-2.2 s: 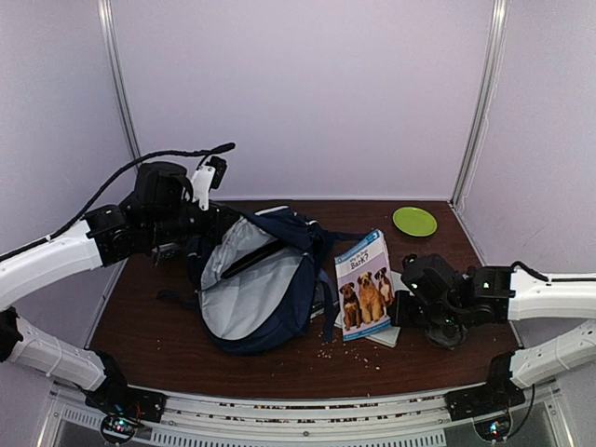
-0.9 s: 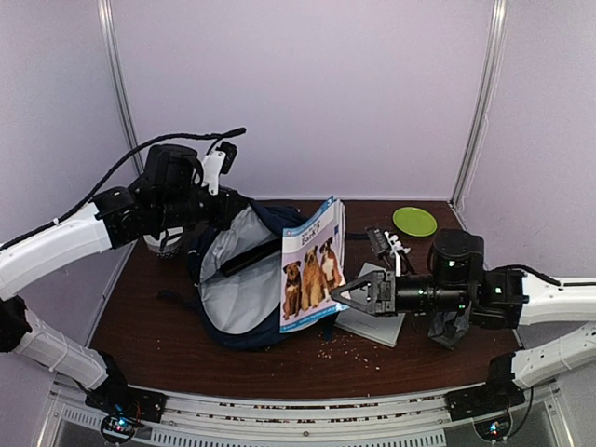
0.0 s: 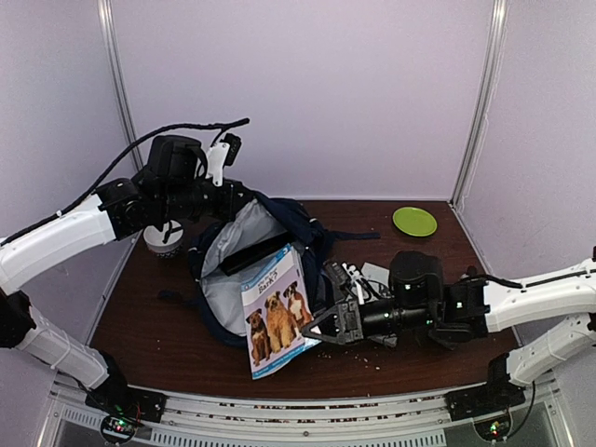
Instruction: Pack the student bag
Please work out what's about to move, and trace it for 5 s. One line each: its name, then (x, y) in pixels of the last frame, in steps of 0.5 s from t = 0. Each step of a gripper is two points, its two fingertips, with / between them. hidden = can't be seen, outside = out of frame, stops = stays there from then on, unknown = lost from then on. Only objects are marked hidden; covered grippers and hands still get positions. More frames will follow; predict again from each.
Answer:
navy blue backpack: (259, 268) (259, 272) (259, 273) (259, 272) (259, 271) (260, 271) (261, 272) (263, 273) (268, 265) (271, 260) (271, 260)
book with dogs on cover: (278, 312) (267, 290) (252, 280) (245, 273) (244, 266) (252, 266) (260, 266) (263, 267) (271, 260) (276, 255) (275, 256)
robot's left gripper: (251, 194)/(251, 194) (251, 204)/(251, 204) (253, 207)/(253, 207) (254, 208)/(254, 208) (255, 209)/(255, 209) (261, 215)/(261, 215) (269, 208)/(269, 208) (267, 216)/(267, 216) (286, 214)/(286, 214) (294, 206)/(294, 206) (291, 203)/(291, 203)
robot's right gripper: (303, 331)/(304, 331) (288, 301)/(289, 302) (266, 280)/(266, 281) (268, 281)/(268, 282) (266, 270)/(266, 271) (281, 268)/(296, 280) (308, 272)/(329, 284) (321, 286)/(324, 287) (330, 247)/(331, 247) (333, 221)/(347, 230) (294, 267)/(308, 277)

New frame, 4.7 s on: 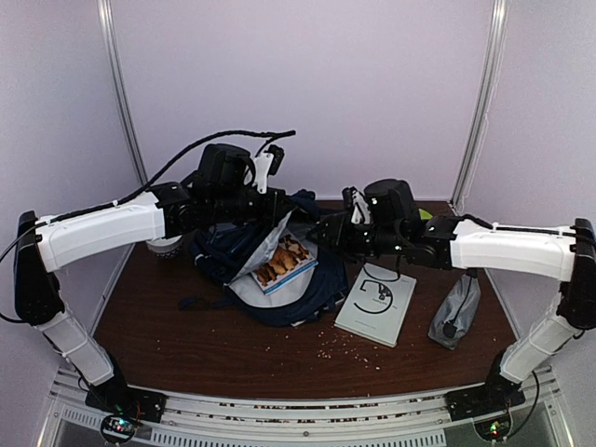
navy blue backpack: (271, 260) (271, 260) (270, 261) (269, 261) (269, 260) (267, 260) (265, 259) (258, 263) (250, 266) (251, 274) (251, 275)
book with dogs on cover: (276, 255) (275, 256) (275, 258) (260, 244) hidden hidden (263, 234) (253, 238) (240, 245) hidden hidden
robot's left gripper: (294, 205)/(294, 205) (291, 204)/(291, 204) (290, 206)/(290, 206) (289, 208)/(289, 208) (284, 206)/(284, 206) (277, 202)/(277, 202) (270, 193)/(270, 193) (252, 197)/(252, 197) (223, 193)/(223, 193) (226, 187)/(253, 204) (324, 259)/(348, 269)
robot's right gripper: (310, 234)/(323, 243) (288, 268)/(303, 278) (287, 271)/(299, 282) (279, 260)/(281, 262) (264, 240)/(269, 248) (267, 231)/(280, 246) (299, 229)/(316, 241) (383, 291)/(401, 298) (385, 295)/(404, 303) (390, 287)/(410, 296) (397, 296)/(415, 307)

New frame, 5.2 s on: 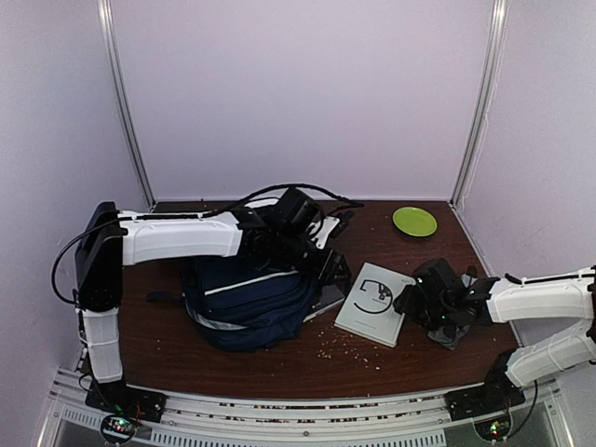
robot's left gripper: (331, 272)/(354, 280) (332, 301)/(361, 303) (334, 309)/(362, 308) (335, 312)/(357, 311) (345, 316)/(351, 316) (346, 317)/(348, 316) (342, 316)/(343, 316) (341, 315)/(341, 315) stops
robot's right gripper: (395, 302)/(414, 313) (401, 311)/(419, 323) (399, 311)/(416, 323) (396, 311)/(414, 323) (389, 308)/(404, 321) (389, 306)/(402, 318) (385, 313)/(397, 324) (385, 308)/(397, 319) (384, 308)/(395, 320) (384, 302)/(394, 314) (369, 317)/(381, 326)

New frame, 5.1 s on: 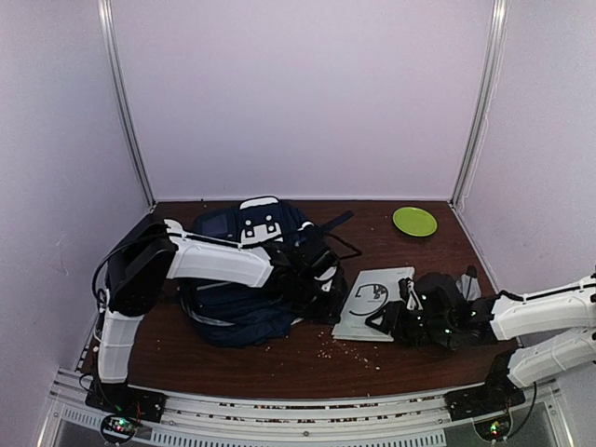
white Great Gatsby book: (374, 305) (371, 307) (377, 280) (379, 273) (365, 307) (357, 311) (351, 310) (349, 314) (347, 303) (343, 264) (346, 257)
robot's left gripper: (339, 323)/(339, 323) (346, 343)/(346, 343) (331, 296)/(347, 302) (291, 213)/(301, 261) (309, 241)/(300, 288) (320, 252)/(305, 292) (323, 253)/(311, 291) (321, 280)/(316, 290) (308, 276)/(304, 284) (291, 232)/(287, 238) (293, 220)/(288, 224)
robot's right gripper: (366, 322)/(378, 330) (368, 327)/(372, 330) (382, 312)/(387, 314) (408, 312)/(411, 309) (402, 346)/(403, 338) (401, 342)/(401, 334) (396, 343)/(397, 335) (397, 340)/(397, 331) (409, 317)/(410, 280) (408, 298)/(405, 276) (404, 286)/(400, 276)

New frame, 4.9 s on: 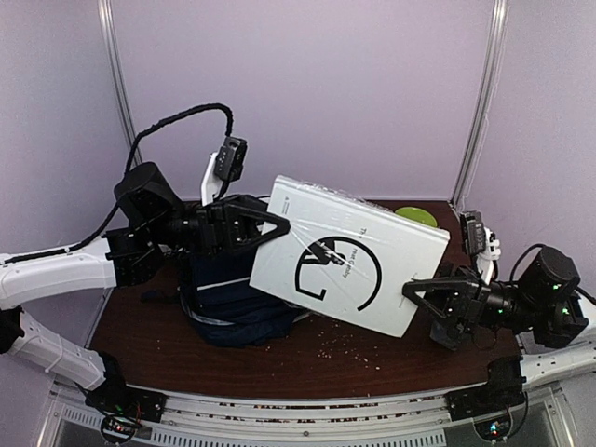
navy blue backpack: (249, 271) (249, 271) (249, 271) (249, 271) (249, 271) (249, 271) (249, 271) (252, 270) (258, 265) (257, 263) (263, 269)
white Great Gatsby book: (346, 256) (347, 260) (359, 263) (386, 262) (396, 266) (395, 268) (393, 269) (394, 269) (392, 266) (373, 265) (387, 256)
robot's left gripper: (293, 221)/(288, 225) (294, 223)/(288, 226) (268, 213)/(273, 233) (249, 289)/(273, 317) (245, 295)/(261, 320) (255, 309)/(269, 332) (263, 317)/(263, 317) (267, 271)/(267, 271) (270, 200)/(270, 200) (279, 201)/(279, 201) (286, 204)/(286, 204)
robot's right gripper: (404, 288)/(400, 276) (394, 288)/(392, 283) (395, 286)/(396, 283) (411, 276)/(416, 274) (418, 282)/(422, 280) (416, 283)/(420, 282) (415, 284)/(419, 283) (416, 283)/(421, 281) (408, 285)/(412, 285) (389, 278)/(392, 278) (414, 267)/(416, 269)

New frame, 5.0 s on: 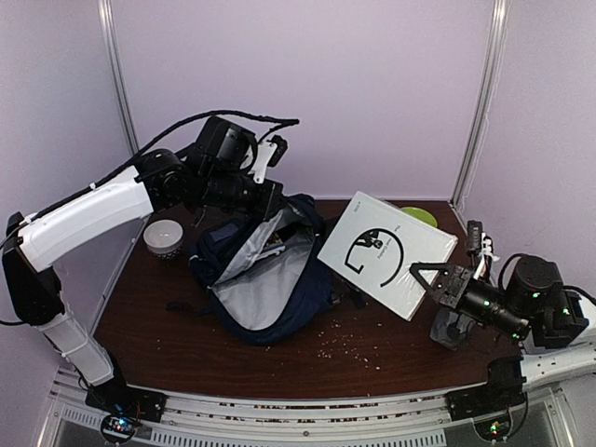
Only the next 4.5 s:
navy blue backpack: (263, 269) (262, 269) (260, 265) (259, 266) (259, 268) (259, 269) (256, 270) (248, 271) (265, 272) (278, 272)
white Great Gatsby book: (387, 256) (369, 261) (339, 278) (318, 270) (302, 259) (291, 256) (277, 258) (269, 256) (292, 251) (292, 251)
robot's left gripper: (286, 204)/(286, 204) (286, 204)/(286, 204) (277, 199)/(277, 199) (275, 203)/(275, 203) (275, 207)/(275, 207) (273, 209)/(273, 209) (275, 215)/(275, 215) (277, 215)/(277, 215) (302, 207)/(302, 207) (322, 203)/(322, 203)
robot's right gripper: (414, 267)/(416, 269) (394, 273)/(396, 277) (360, 283)/(363, 288) (338, 273)/(340, 279) (319, 261)/(321, 266) (306, 258)/(308, 264) (289, 258)/(292, 263) (280, 255)/(283, 260) (307, 250)/(310, 255) (313, 249)/(317, 254)

